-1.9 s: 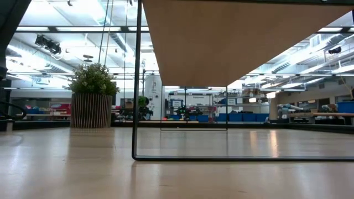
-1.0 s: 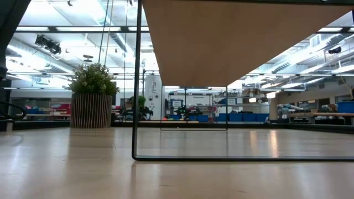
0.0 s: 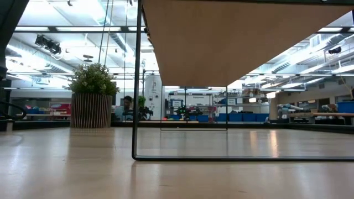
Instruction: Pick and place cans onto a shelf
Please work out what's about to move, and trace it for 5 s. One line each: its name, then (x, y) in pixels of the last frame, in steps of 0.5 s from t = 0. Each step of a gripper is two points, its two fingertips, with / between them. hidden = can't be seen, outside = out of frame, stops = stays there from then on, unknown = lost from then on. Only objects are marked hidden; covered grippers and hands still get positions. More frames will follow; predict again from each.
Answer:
robot's left gripper: (162, 56)/(165, 57) (144, 49)/(156, 47) (133, 46)/(140, 41) (142, 31)/(148, 21) (126, 8)/outside outside outside outside outside outside outside

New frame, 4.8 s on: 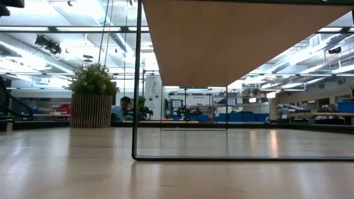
robot's left gripper: outside outside outside (58, 35)/outside (132, 3)/outside (151, 13)/outside (157, 27)/(163, 7) (164, 46)/(164, 36) (167, 46)/(166, 36) (171, 45)/(169, 36) (178, 41)/(176, 33)

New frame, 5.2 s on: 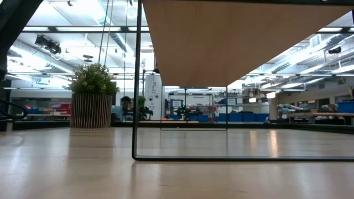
robot's left gripper: (186, 37)/(184, 29) outside (140, 38)/(140, 36) (156, 46)/(162, 48) (173, 41)/(185, 39) (184, 41)/(197, 42) (185, 23)/(194, 18) (99, 27)/outside outside outside outside

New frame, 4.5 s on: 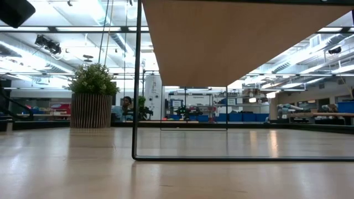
pale yellow can: hidden hidden hidden hidden (7, 82) (72, 60) (135, 40) hidden hidden hidden hidden
robot's left gripper: outside outside outside outside outside (82, 61)/(83, 43) (137, 43)/(139, 29) (167, 45)/(170, 34) (177, 47)/(177, 38) (176, 45)/(173, 40) (188, 38)/(184, 34)

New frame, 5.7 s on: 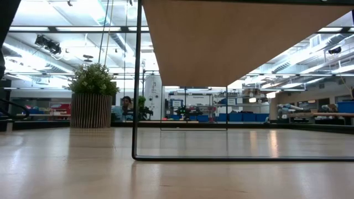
robot's left gripper: (172, 29)/(166, 29) (170, 35)/(166, 38) (134, 4)/outside outside outside outside outside outside outside (93, 6)/outside (171, 16)/outside
robot's right gripper: outside outside outside outside outside outside outside outside outside outside outside/(290, 9)

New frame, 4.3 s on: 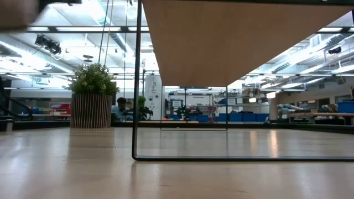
robot's left gripper: (26, 23)/outside (147, 8)/outside (178, 32)/(184, 11) (199, 33)/(204, 10) (193, 30)/(198, 6) (190, 8)/outside outside outside outside outside outside
robot's right gripper: outside outside outside/(306, 27) outside/(326, 30) outside/(337, 26) outside outside outside outside outside outside/(252, 7)

